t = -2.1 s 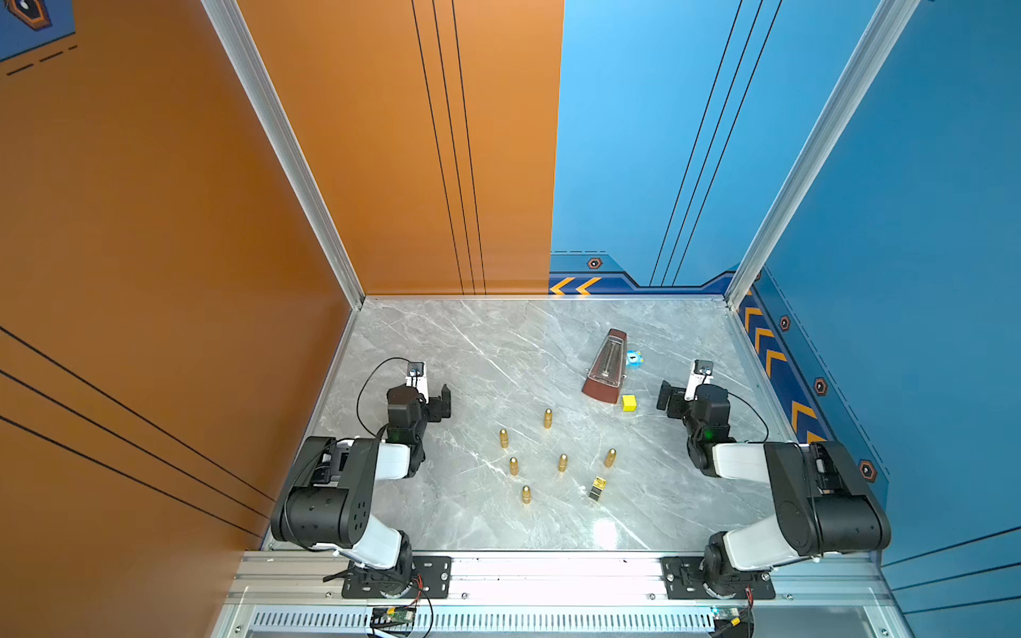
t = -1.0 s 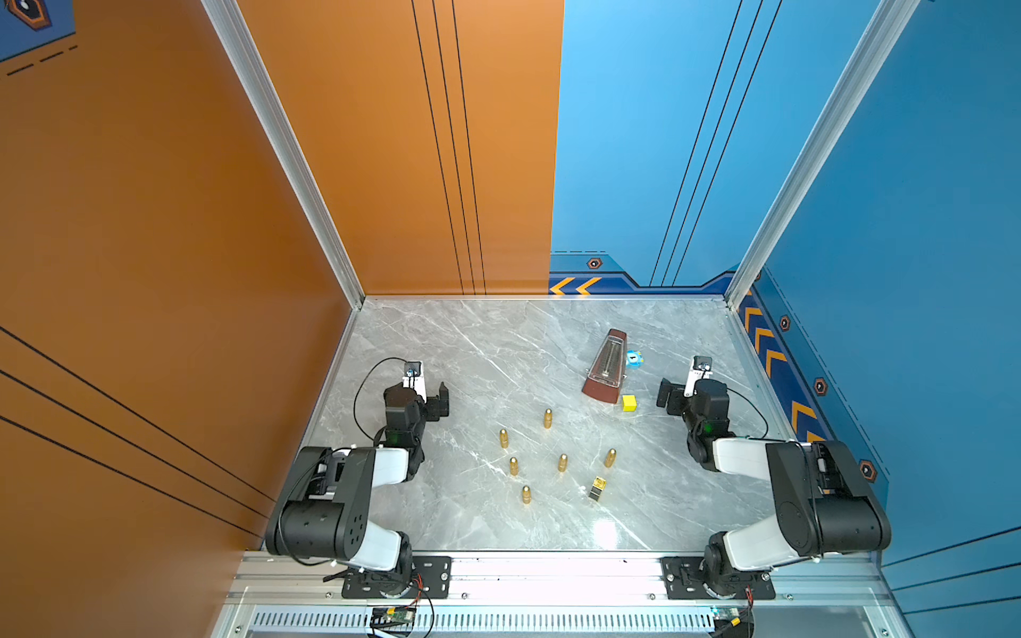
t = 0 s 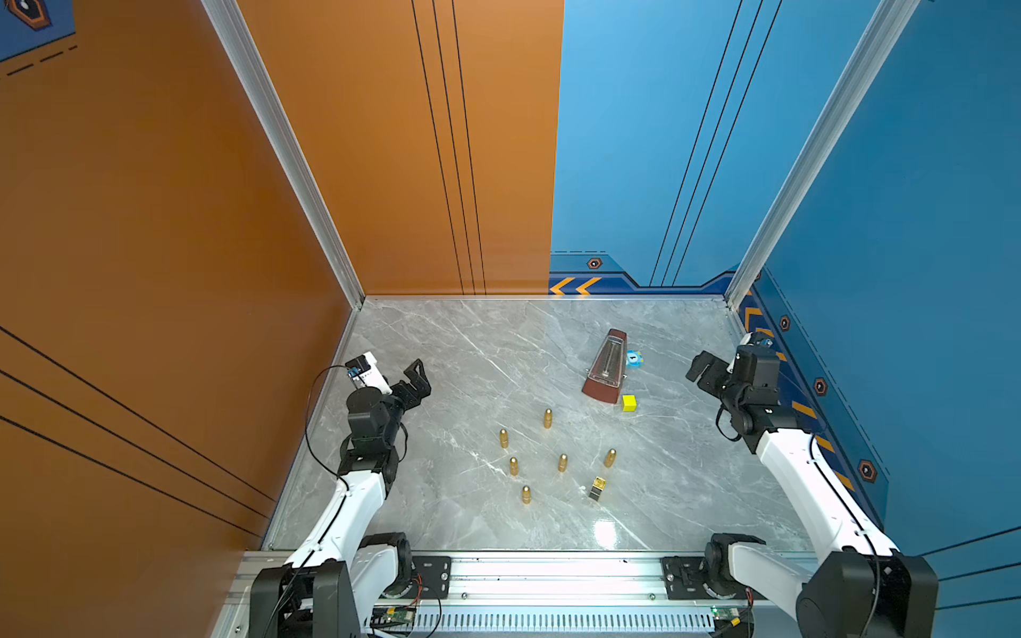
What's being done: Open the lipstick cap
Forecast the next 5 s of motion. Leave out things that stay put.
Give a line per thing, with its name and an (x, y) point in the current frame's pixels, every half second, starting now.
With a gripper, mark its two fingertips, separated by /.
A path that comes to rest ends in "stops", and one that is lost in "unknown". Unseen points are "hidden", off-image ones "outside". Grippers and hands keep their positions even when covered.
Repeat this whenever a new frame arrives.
gold lipstick cap: (547, 415) (547, 415) (547, 415) (547, 415) hidden hidden hidden hidden hidden (569, 412) (566, 413)
robot's left gripper: (388, 377)/(421, 362) (430, 391)/(470, 385) (465, 424)/(506, 432) (464, 427)/(505, 437) (462, 427)/(503, 438) (458, 425)/(499, 435) (456, 424)/(497, 434) (459, 414)/(500, 427) (498, 397)/(532, 422) (543, 415)/(559, 437) (558, 415)/(565, 427)
robot's right gripper: (696, 359)/(734, 380) (653, 373)/(694, 386) (582, 410)/(620, 409) (546, 427)/(578, 421) (540, 424)/(566, 419) (545, 418)/(561, 416) (547, 418)/(555, 416) (551, 412)/(558, 410) (573, 403)/(580, 404) (562, 412)/(568, 412) (557, 416)/(563, 417)

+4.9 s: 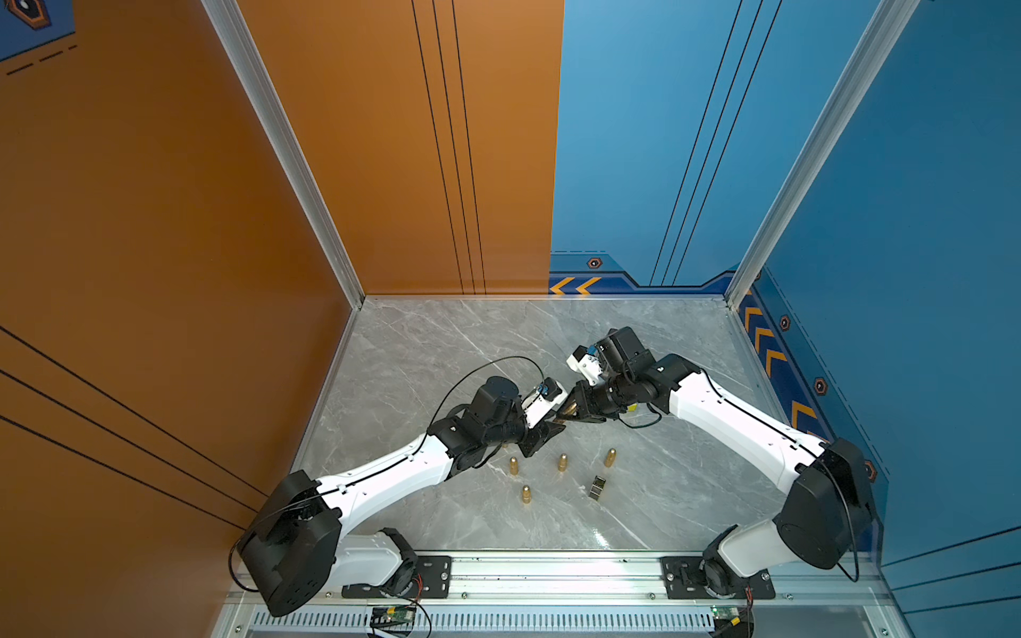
gold lipstick cap: (566, 413) (565, 413) (565, 413) (565, 412) (564, 412) (564, 410) (565, 405) (570, 396) (577, 384) hidden hidden
gold lipstick body: (560, 418) (558, 418) (558, 418) (558, 417) (557, 416) (557, 415) (557, 411) (552, 411) (535, 406) (508, 392) (501, 389)
robot's left gripper: (556, 415)/(564, 429) (560, 418)/(565, 426) (560, 417)/(564, 424) (557, 417)/(562, 424) (555, 417)/(560, 424) (552, 415)/(557, 422) (553, 409)/(558, 417) (549, 413)/(553, 420) (523, 406)/(528, 412) (500, 396)/(507, 400) (497, 395)/(504, 398)
robot's right gripper: (558, 416)/(563, 417) (555, 417)/(560, 418) (555, 416)/(561, 417) (556, 408)/(563, 410) (557, 409)/(562, 409) (556, 405)/(561, 406) (560, 400)/(564, 401) (566, 394)/(570, 395) (571, 386)/(576, 386) (557, 391)/(563, 390) (552, 394)/(558, 393)

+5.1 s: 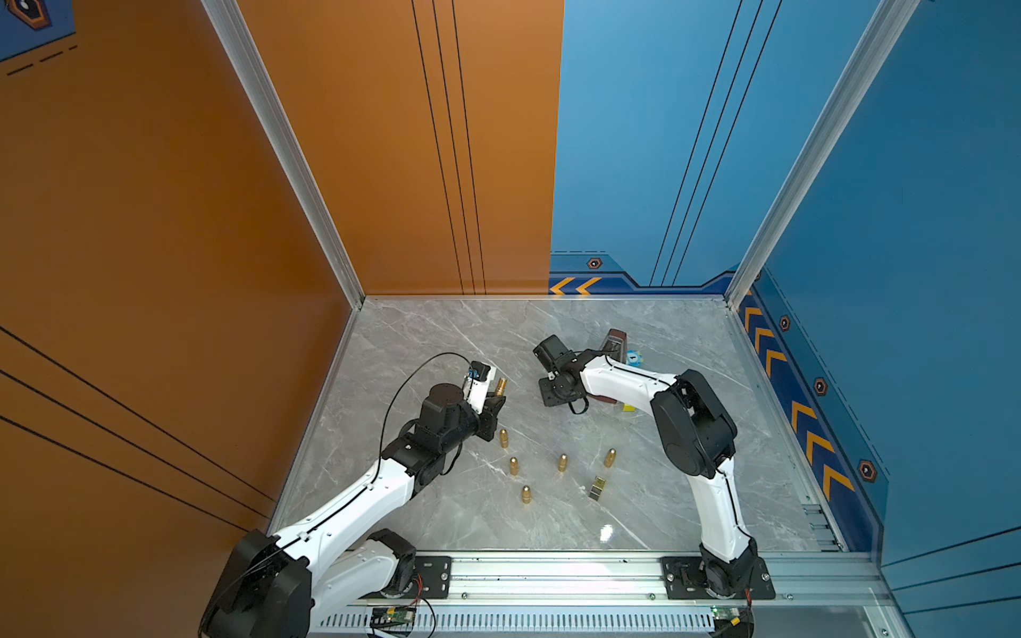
gold lipstick body: (501, 389) (499, 389) (503, 391) (526, 400) (535, 405) (542, 407) (544, 407) (546, 405) (550, 400) hidden hidden
robot's left gripper: (497, 395)/(504, 399) (497, 395)/(504, 399) (500, 398)/(506, 401) (522, 407)/(528, 412) (535, 409)/(541, 415) (540, 412)/(546, 418) (543, 412)/(548, 418) (541, 410)/(546, 416) (506, 393)/(532, 410) (479, 396)/(515, 408) (476, 398)/(512, 408)
robot's right gripper: (552, 396)/(558, 394) (545, 399)/(559, 395) (547, 374)/(569, 373) (554, 392)/(575, 394) (542, 405)/(561, 405) (539, 411)/(553, 411) (537, 411)/(546, 410) (538, 408)/(543, 408) (547, 394)/(554, 392) (541, 400)/(548, 397) (534, 397)/(541, 395)

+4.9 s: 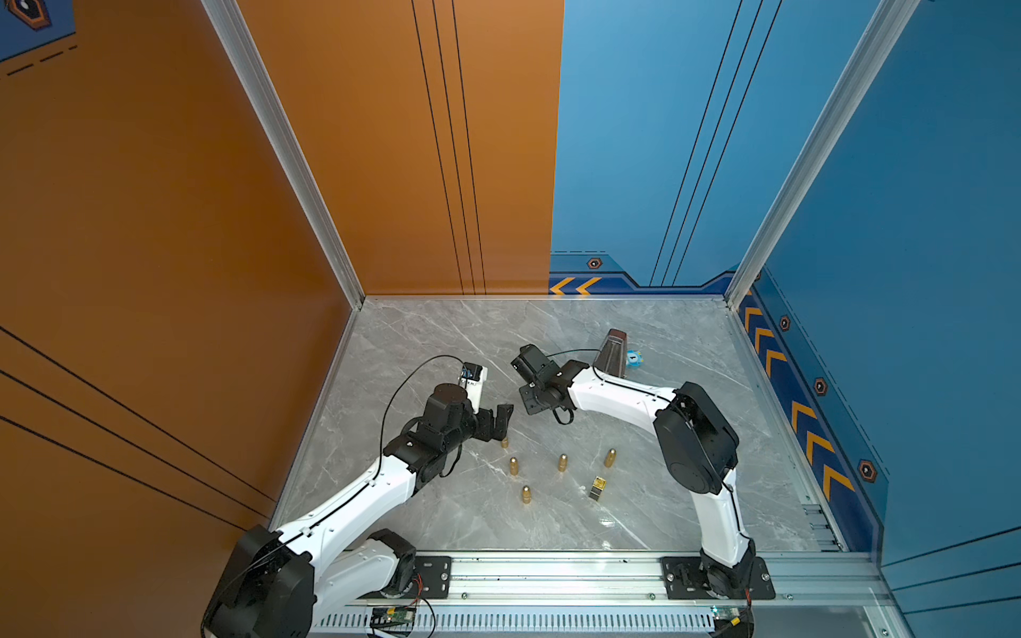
gold lipstick cap: (563, 459) (563, 459) (563, 459) (563, 459) (563, 459) (563, 459) hidden hidden hidden hidden (573, 435)
gold lipstick body: (563, 464) (563, 464) (563, 464) (563, 464) (563, 464) (563, 464) hidden hidden hidden hidden (568, 440)
robot's left gripper: (476, 398)/(512, 408) (475, 399)/(512, 409) (475, 399)/(512, 409) (475, 399)/(512, 409) (474, 400)/(511, 411) (489, 410)/(525, 430) (493, 431)/(528, 455) (493, 434)/(527, 458) (490, 432)/(526, 456) (489, 431)/(524, 455) (522, 422)/(548, 451)
robot's right gripper: (534, 396)/(541, 394) (535, 398)/(541, 395) (534, 396)/(541, 393) (532, 399)/(543, 395) (529, 395)/(547, 388) (551, 399)/(577, 393) (554, 454)/(580, 446) (558, 466)/(575, 461) (560, 462)/(570, 459) (565, 458)/(573, 456) (572, 434)/(579, 433)

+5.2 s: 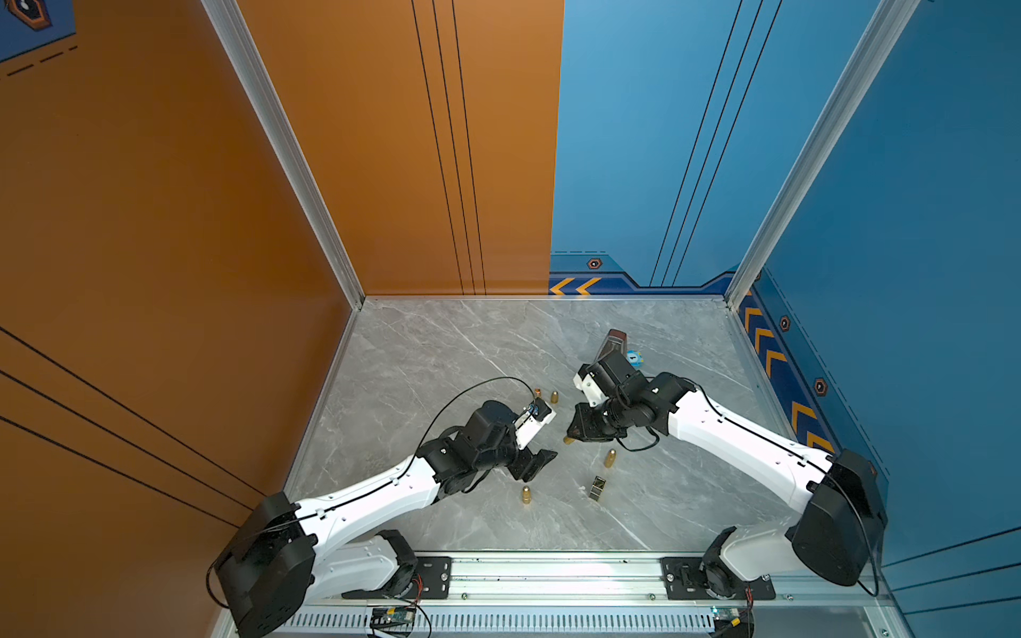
gold lipstick cap: (573, 435) (568, 434) (566, 429) (566, 426) (565, 426) (563, 426) (565, 422) (568, 417) (574, 409) (579, 402) hidden
gold lipstick body: (568, 440) (563, 439) (562, 434) (560, 431) (558, 431) (558, 431) (560, 428) (562, 425) (561, 424) (546, 422) (528, 417)
robot's left gripper: (536, 429)/(556, 455) (558, 432)/(568, 449) (565, 434)/(569, 442) (563, 431)/(568, 438) (555, 434)/(560, 440) (554, 435)/(559, 442) (554, 435)/(559, 441) (559, 427)/(564, 433) (556, 431)/(561, 437) (543, 428)/(549, 435) (521, 423)/(527, 428)
robot's right gripper: (569, 433)/(576, 433) (564, 434)/(571, 435) (562, 429)/(568, 430) (561, 425)/(572, 427) (562, 424)/(574, 425) (558, 422)/(566, 423) (558, 421)/(563, 421) (565, 412)/(571, 413) (573, 405)/(578, 405) (583, 402)/(589, 403) (566, 419)/(573, 417)

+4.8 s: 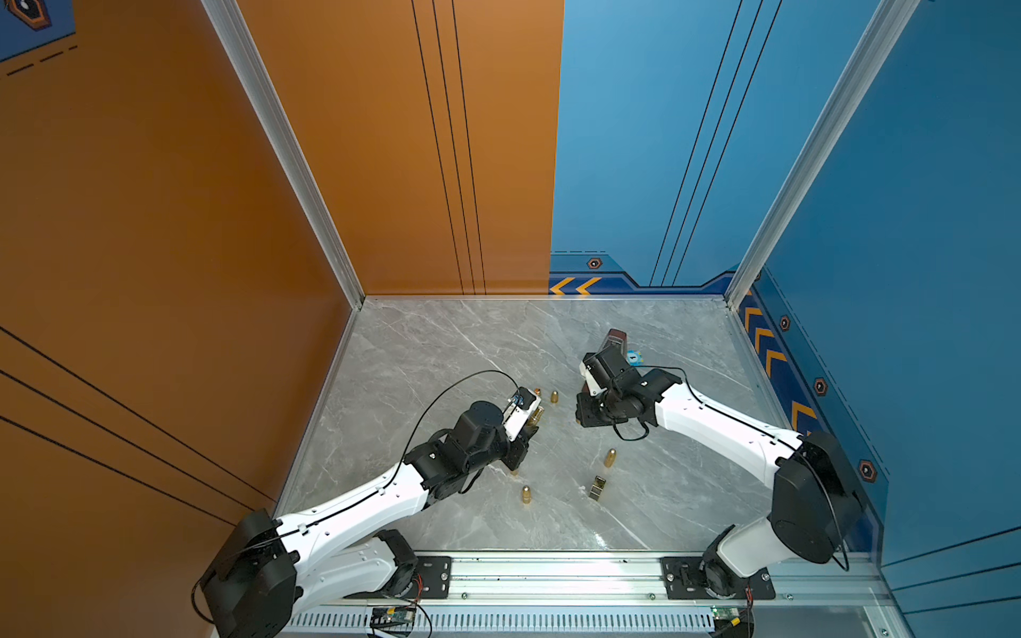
robot's right gripper: (577, 415)/(584, 414) (559, 420)/(565, 418) (553, 418)/(559, 416) (552, 416)/(558, 414) (549, 417)/(559, 414) (552, 418)/(569, 413) (567, 408)/(585, 407) (549, 420)/(566, 421) (541, 419)/(553, 420) stops

